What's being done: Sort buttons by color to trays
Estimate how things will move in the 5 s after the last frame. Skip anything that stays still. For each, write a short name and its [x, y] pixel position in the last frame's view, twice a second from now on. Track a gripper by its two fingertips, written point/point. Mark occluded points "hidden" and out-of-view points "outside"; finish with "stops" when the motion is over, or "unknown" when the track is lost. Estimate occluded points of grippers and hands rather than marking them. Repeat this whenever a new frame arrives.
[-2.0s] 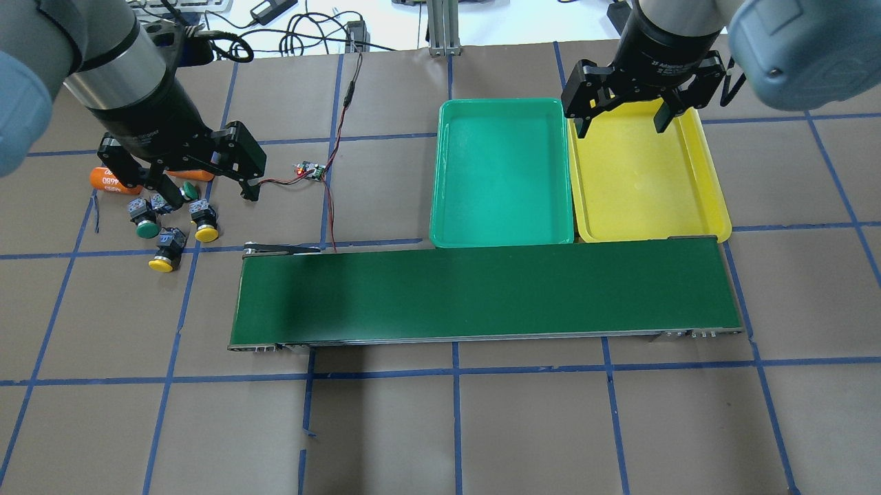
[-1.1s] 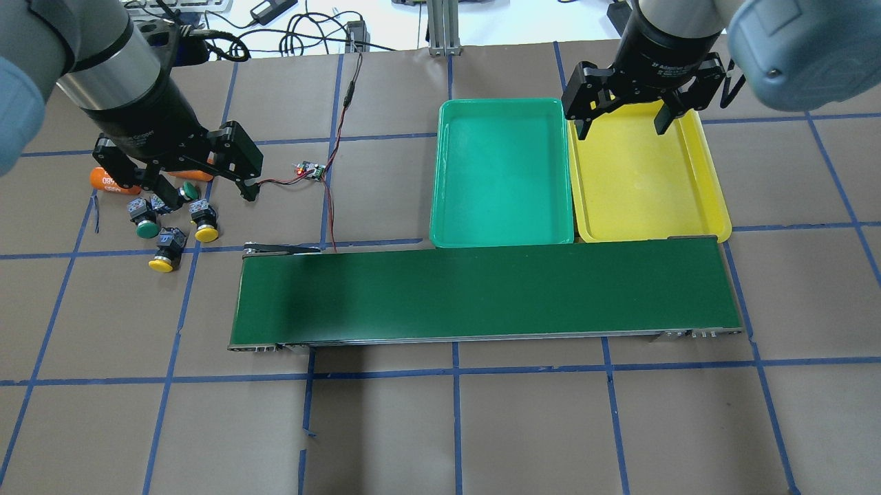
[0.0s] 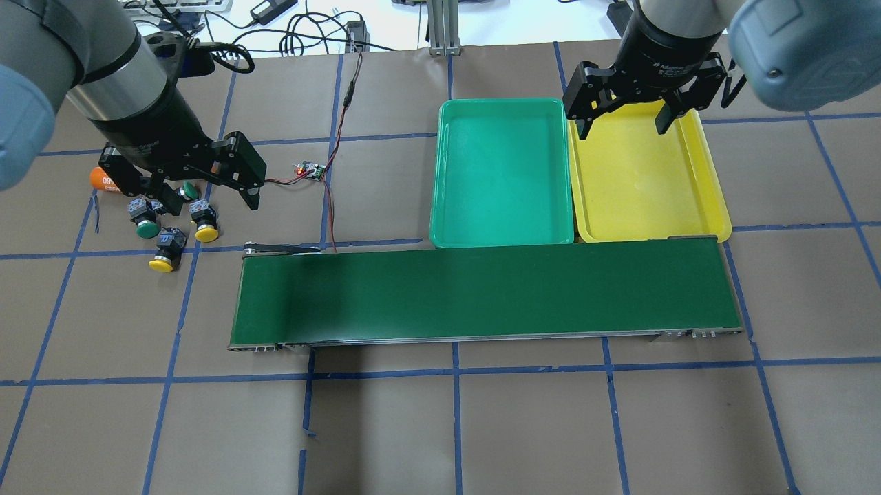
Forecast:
robot's left gripper: [183, 210]/[254, 205] [183, 210]/[254, 205] [183, 210]/[254, 204] [178, 211]/[250, 205] [133, 213]/[203, 202] [97, 177]/[156, 172] [126, 154]/[175, 157] [145, 144]/[188, 153] [161, 145]/[200, 154] [165, 148]/[204, 156] [168, 152]/[207, 160]

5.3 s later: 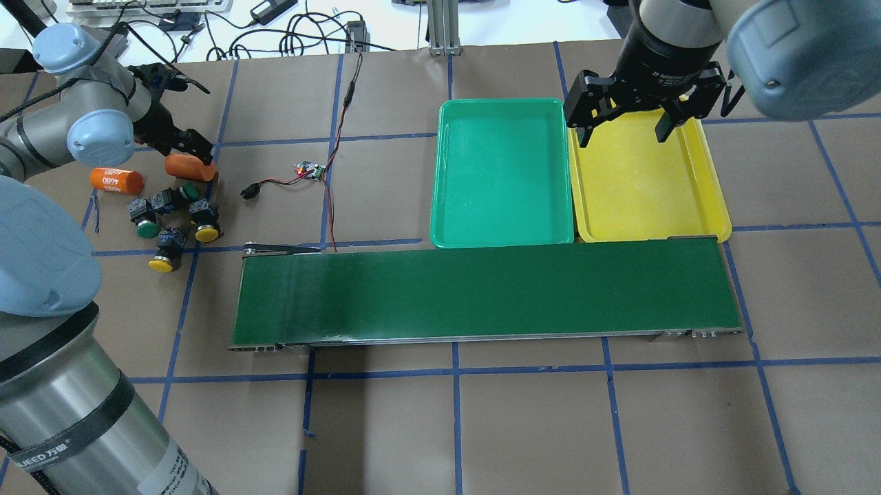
plain orange cylinder: [190, 168] [190, 168] [184, 153] [205, 151] [240, 204] [265, 270] [274, 289] [283, 292] [295, 292] [307, 292] [318, 291]
robot's left gripper: [169, 153]/[207, 161] [173, 158]/[211, 166] [170, 150]/[206, 156] [185, 135]/[227, 135] [226, 199]/[273, 195] [246, 273]/[293, 271] [250, 288]/[299, 285] [241, 264]/[294, 261] [162, 203]/[219, 200] [94, 161]/[146, 166] [84, 142]/[130, 152]
robot's right gripper: [584, 141]/[655, 137] [587, 138]/[659, 134] [587, 134]/[660, 130] [587, 133]/[660, 129] [589, 133]/[661, 130] [589, 135]/[662, 132] [589, 136]/[662, 133] [591, 136]/[664, 132] [592, 132]/[666, 127] [587, 137]/[662, 132] [566, 188]/[634, 180]

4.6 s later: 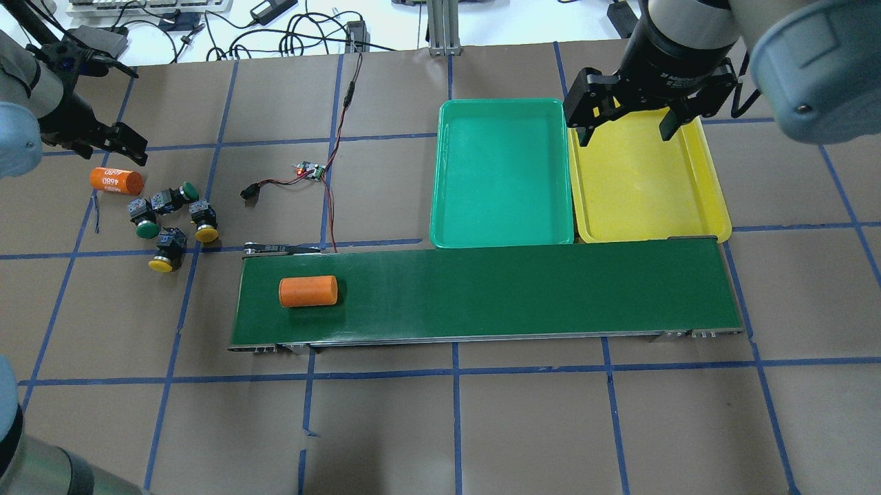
plain orange cylinder: [308, 292] [320, 291] [331, 290] [341, 290] [351, 290] [362, 289] [373, 289] [383, 288] [393, 287] [406, 287] [418, 286]
orange cylinder printed 4680: [117, 180] [117, 180] [117, 180] [117, 180] [117, 180] [117, 180] [117, 180] [120, 170] [160, 168] [245, 219] [278, 266]
robot's left gripper: [92, 155]/[142, 161] [83, 144]/[127, 153] [78, 152]/[119, 159] [84, 160]/[123, 167] [92, 167]/[130, 173] [95, 171]/[133, 177] [99, 175]/[136, 180] [97, 171]/[133, 173] [139, 163]/[182, 157] [227, 222]/[275, 213] [263, 274]/[309, 266]
robot's right gripper: [584, 140]/[659, 136] [564, 195]/[631, 185] [580, 260]/[633, 232] [615, 270]/[651, 229] [692, 261]/[713, 214] [718, 271]/[721, 219] [696, 299]/[688, 243] [672, 303]/[660, 248] [669, 307]/[655, 252] stops

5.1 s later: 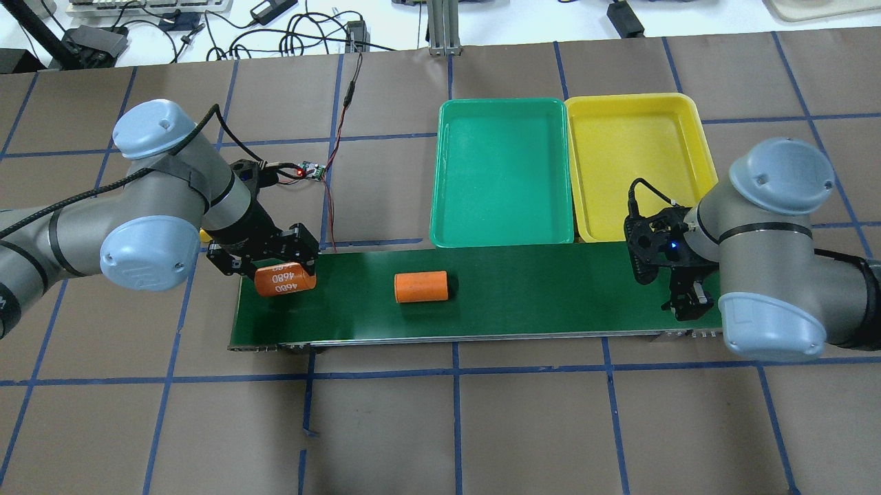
plain orange cylinder: [421, 286] [433, 286] [445, 286] [457, 286] [468, 285] [480, 285] [492, 285] [504, 284] [517, 283] [528, 283] [539, 283]
orange cylinder printed 4680: [285, 279] [295, 284] [305, 285] [316, 285] [329, 283] [340, 283] [352, 283] [364, 282] [375, 282] [387, 282] [399, 281]
yellow push button: hidden hidden [167, 250] [167, 250] [167, 250] [167, 250] [167, 250] [167, 250] [158, 234] [208, 227] [265, 256]
robot's left gripper: [264, 280]/[310, 271] [260, 280]/[311, 271] [183, 225]/[236, 217] [120, 222]/[168, 222] [133, 232]/[174, 237] [141, 241]/[180, 246] [146, 247]/[183, 251] [156, 251]/[184, 254] [154, 240]/[168, 240] [191, 219]/[208, 218] [267, 260]/[285, 259]
robot's right gripper: [664, 305]/[652, 252] [665, 304]/[652, 251] [665, 304]/[653, 251] [666, 297]/[654, 243] [665, 294]/[653, 241] [663, 299]/[651, 246] [661, 302]/[654, 249] [654, 311]/[647, 258] [624, 309]/[614, 257] [602, 305]/[591, 253] [595, 308]/[583, 256]

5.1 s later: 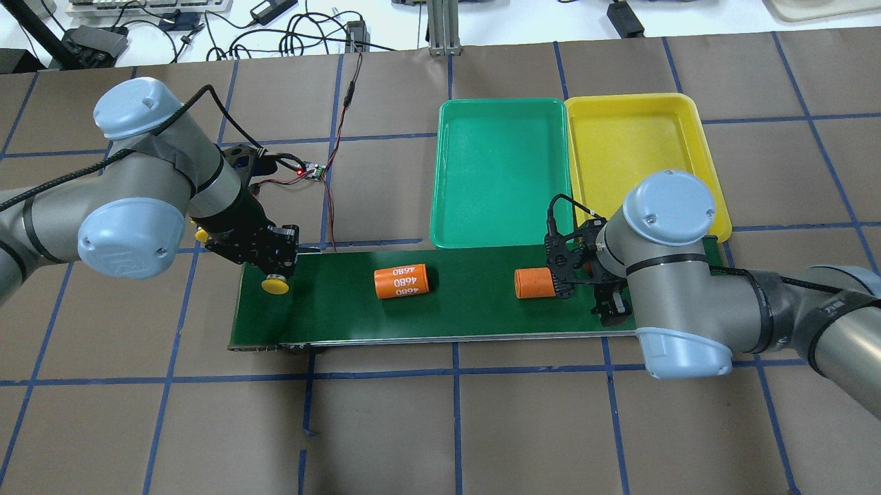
plain orange cylinder: [542, 283] [555, 282] [566, 282] [575, 284] [594, 247] [622, 250] [652, 270] [729, 270] [761, 279] [764, 285] [761, 287]
orange cylinder printed 4680: [402, 281] [413, 281] [425, 281] [437, 283] [450, 289] [462, 290] [473, 288] [484, 287] [495, 286] [506, 286] [517, 285]
yellow push button: [278, 269] [266, 291] [270, 309] [283, 307] [295, 307] [307, 306] [318, 305] [329, 305] [340, 304] [351, 304] [362, 303]
yellow push button: [204, 221] hidden hidden [204, 221] [204, 221] [204, 221] [204, 221] [204, 221] [194, 217] [213, 236] [243, 264]
robot's left gripper: [273, 272]/[291, 271] [258, 291]/[276, 291] [255, 303]/[280, 303] [207, 245]/[261, 242] [154, 185]/[206, 176] [153, 192]/[199, 181] [171, 213]/[212, 201] [181, 223]/[219, 212] [187, 218]/[206, 213] [198, 212]/[219, 207] [251, 258]/[272, 257]
robot's right gripper: [595, 308]/[583, 257] [594, 309]/[583, 257] [585, 312]/[574, 261] [594, 302]/[586, 272] [608, 264]/[602, 236] [624, 254]/[618, 227] [653, 292]/[647, 264] [742, 287]/[735, 259] [792, 291]/[784, 263] [796, 299]/[782, 251] [774, 282]/[758, 229]

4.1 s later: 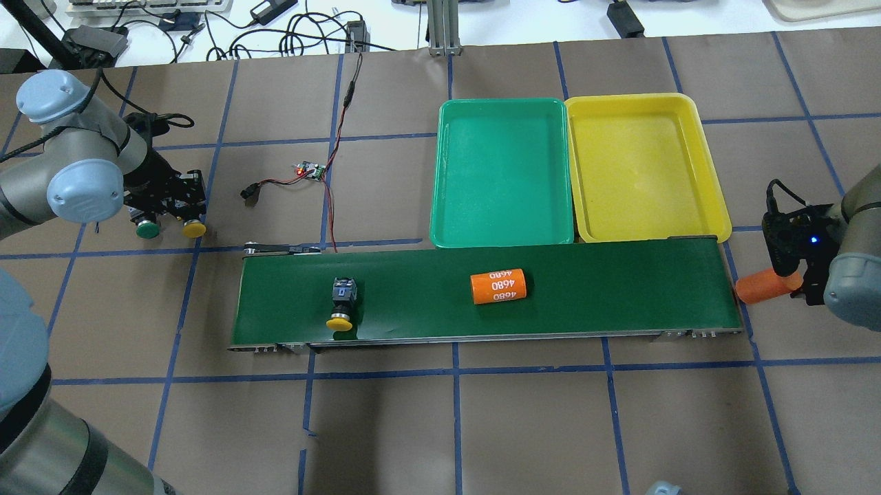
orange cylinder printed 4680: [498, 286] [509, 286] [521, 285] [531, 285] [542, 285] [552, 285] [562, 285] [576, 281] [635, 246] [735, 245] [755, 256]
yellow push button: [343, 304] [354, 303] [365, 303] [376, 302] [387, 302] [396, 302] [406, 302] [417, 301] [428, 301] [439, 301] [450, 301]
yellow push button: [191, 216] [221, 244] [251, 272] [278, 296] [289, 293] [299, 293] [308, 293] [319, 293] [329, 292] [340, 292] [351, 291]
green push button: [143, 219] hidden hidden hidden [143, 219] [143, 219] [143, 219] [143, 219] [143, 219] [132, 210] [171, 230]
robot's left gripper: [184, 216]/[204, 211] [217, 218]/[238, 215] [257, 270]/[278, 270] [252, 282]/[287, 284] [195, 227]/[245, 227] [116, 201]/[165, 193] [100, 213]/[146, 202] [114, 230]/[157, 217] [128, 234]/[159, 223] [132, 225]/[147, 220] [153, 215]/[170, 211]
robot's right gripper: [795, 293]/[786, 264] [795, 297]/[780, 245] [760, 278]/[742, 225] [701, 273]/[682, 221] [640, 285]/[625, 232] [597, 298]/[585, 244] [582, 306]/[571, 258] [595, 293]/[588, 265] [653, 257]/[646, 229] [759, 254]/[750, 225] [780, 286]/[769, 258]

